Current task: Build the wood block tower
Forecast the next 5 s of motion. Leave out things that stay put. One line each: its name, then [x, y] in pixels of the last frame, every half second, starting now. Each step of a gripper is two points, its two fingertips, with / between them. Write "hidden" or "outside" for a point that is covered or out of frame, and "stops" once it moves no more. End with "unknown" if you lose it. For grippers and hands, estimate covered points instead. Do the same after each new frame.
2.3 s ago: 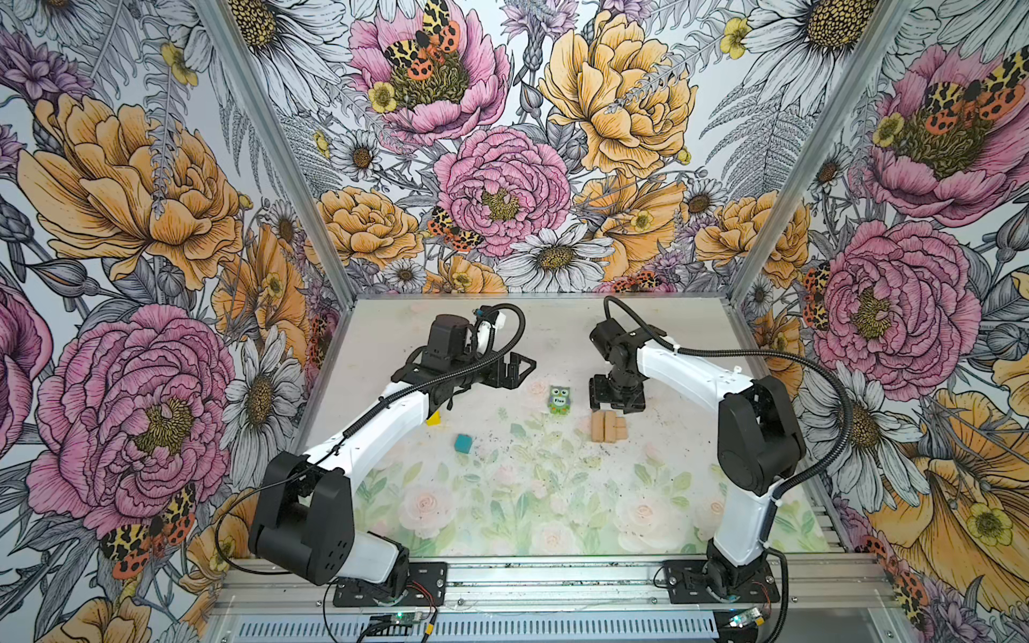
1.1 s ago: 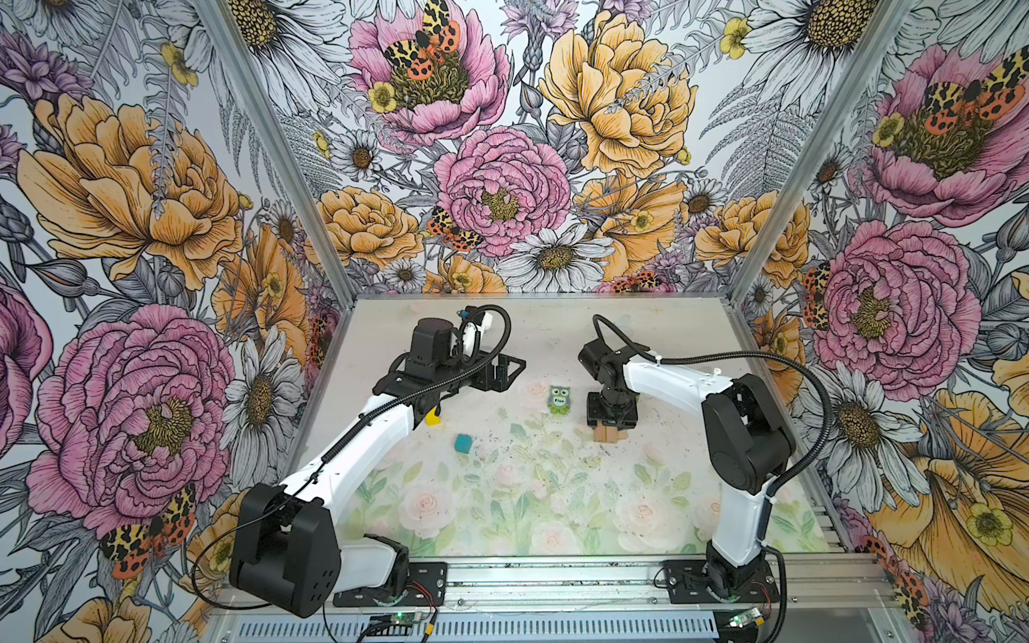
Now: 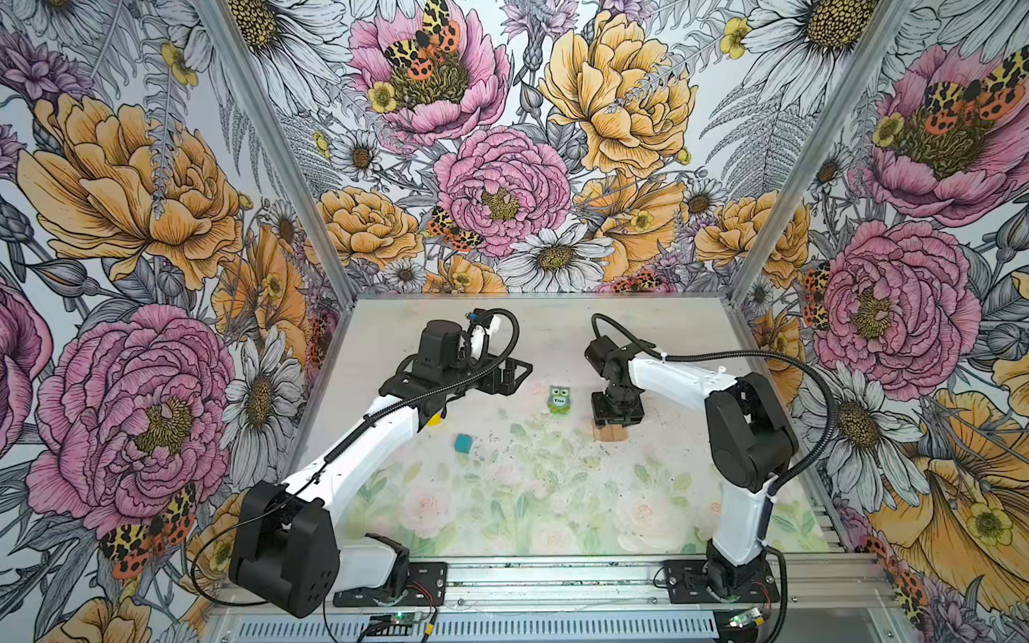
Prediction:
left gripper: [532, 368]/[513, 394] [534, 367]/[514, 393] [534, 358]/[516, 384] [518, 355]/[504, 376] [500, 354]/[491, 370] [492, 355]/[483, 371] [486, 360]/[476, 378] stops
right gripper: [597, 423]/[629, 424] [592, 417]/[631, 418] [602, 385]/[641, 387] [592, 360]/[632, 366] [578, 340]/[617, 348] [571, 335]/[609, 345] [568, 333]/[605, 343] [574, 333]/[610, 344] [588, 333]/[625, 346] stops

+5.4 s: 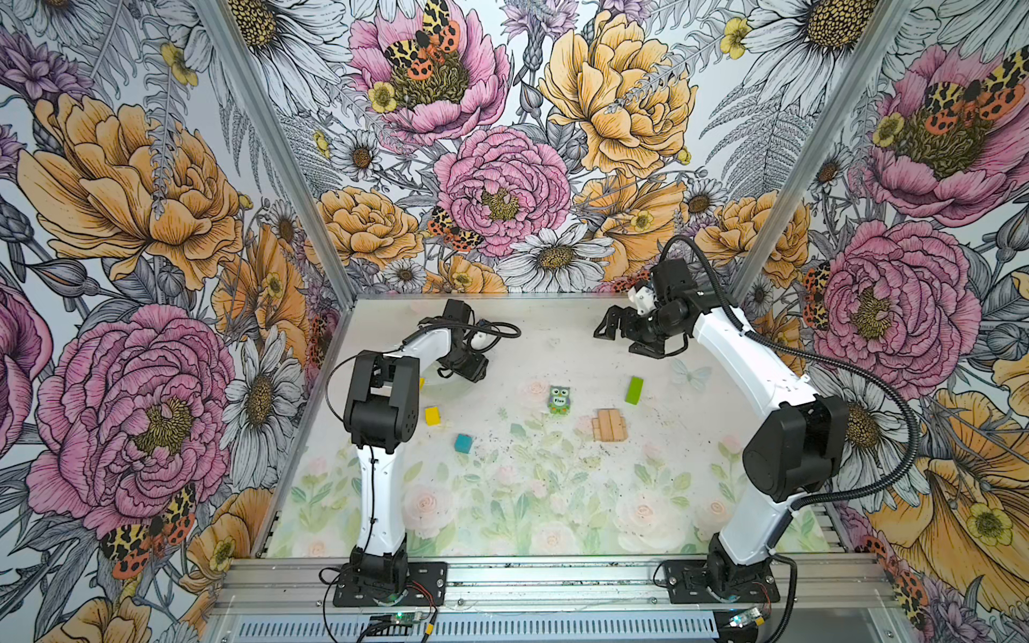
left gripper: [487, 367]/[478, 383] [498, 362]/[492, 379] [517, 360]/[514, 376] [547, 371]/[545, 389] [591, 395]/[589, 413] [606, 399]/[605, 417] [608, 401]/[606, 419] stops
right gripper: [595, 336]/[630, 350] [597, 338]/[632, 354] [614, 341]/[649, 359] [648, 348]/[679, 367] [692, 358]/[718, 376] [704, 373]/[726, 391] [708, 384]/[731, 402] [709, 389]/[732, 405] stops

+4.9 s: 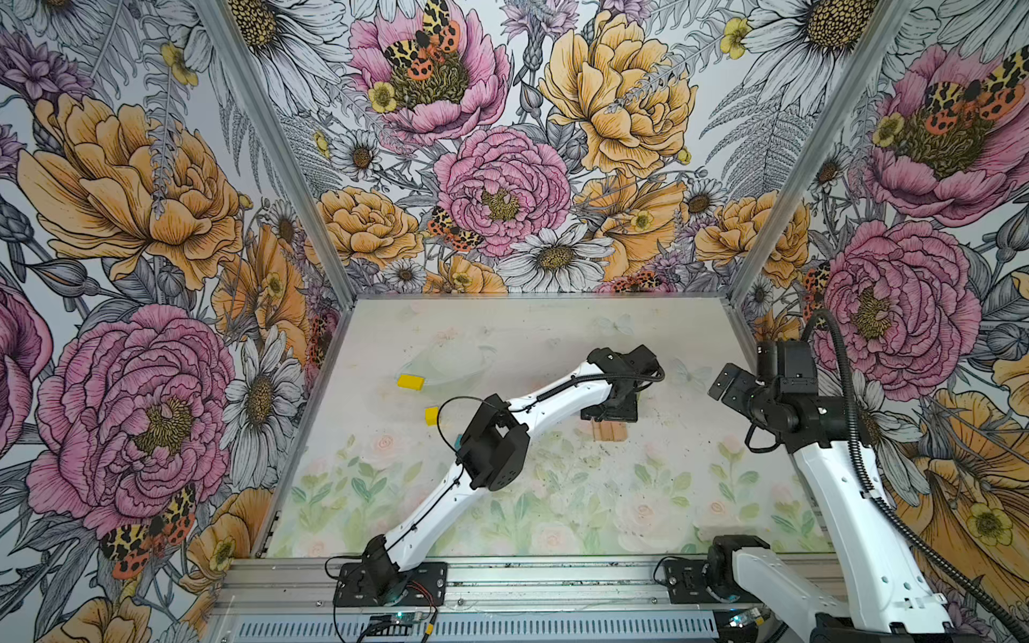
left gripper: [613, 403]/[611, 423] [617, 397]/[616, 418] [563, 331]/[563, 355] [516, 338]/[519, 363] [469, 346]/[476, 371] stops
right gripper: [709, 394]/[732, 408] [709, 394]/[732, 408] [662, 400]/[693, 413] [626, 405]/[662, 416] [590, 410]/[630, 420] stops

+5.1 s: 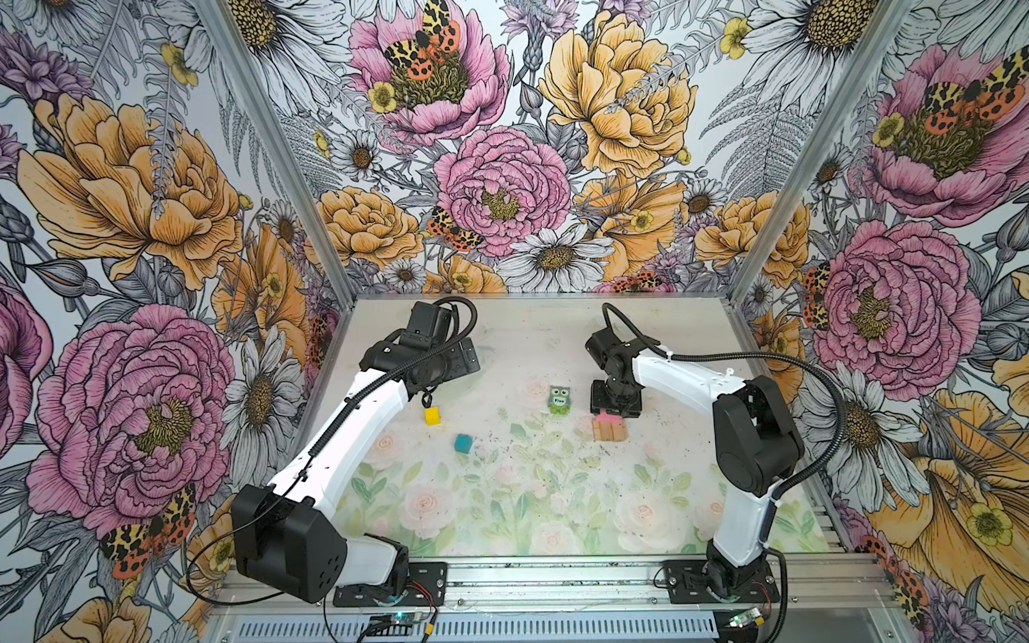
left gripper: [471, 344]/[478, 370] [471, 343]/[477, 369] [469, 342]/[476, 368] [469, 342]/[476, 368] [468, 342]/[474, 368] [431, 346]/[439, 371] [426, 353]/[430, 376] [422, 360]/[421, 381] stops
right gripper: [593, 412]/[625, 416] [595, 413]/[628, 416] [595, 412]/[629, 415] [594, 412]/[629, 415] [589, 412]/[633, 415] [580, 367]/[624, 375] [575, 352]/[617, 360] [570, 338]/[610, 346] stops

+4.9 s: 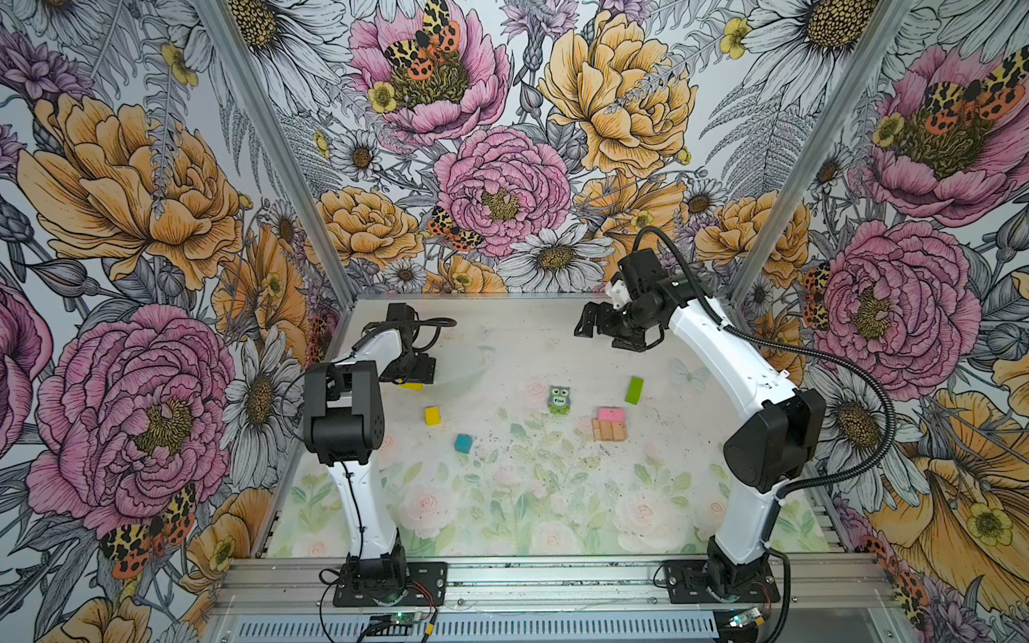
left gripper: [420, 367]/[416, 386] [416, 371]/[413, 387] [415, 373]/[412, 387] [434, 368]/[431, 383] [492, 380]/[490, 396] [547, 397]/[546, 413] [580, 414]/[579, 429] [604, 421]/[602, 435] [610, 420]/[609, 434] stops
right gripper: [576, 334]/[614, 346] [577, 336]/[616, 347] [571, 339]/[608, 352] [574, 352]/[611, 365] [601, 363]/[637, 379] [626, 375]/[661, 393] [676, 383]/[709, 403] [697, 389]/[726, 410] [703, 393]/[731, 414] stops

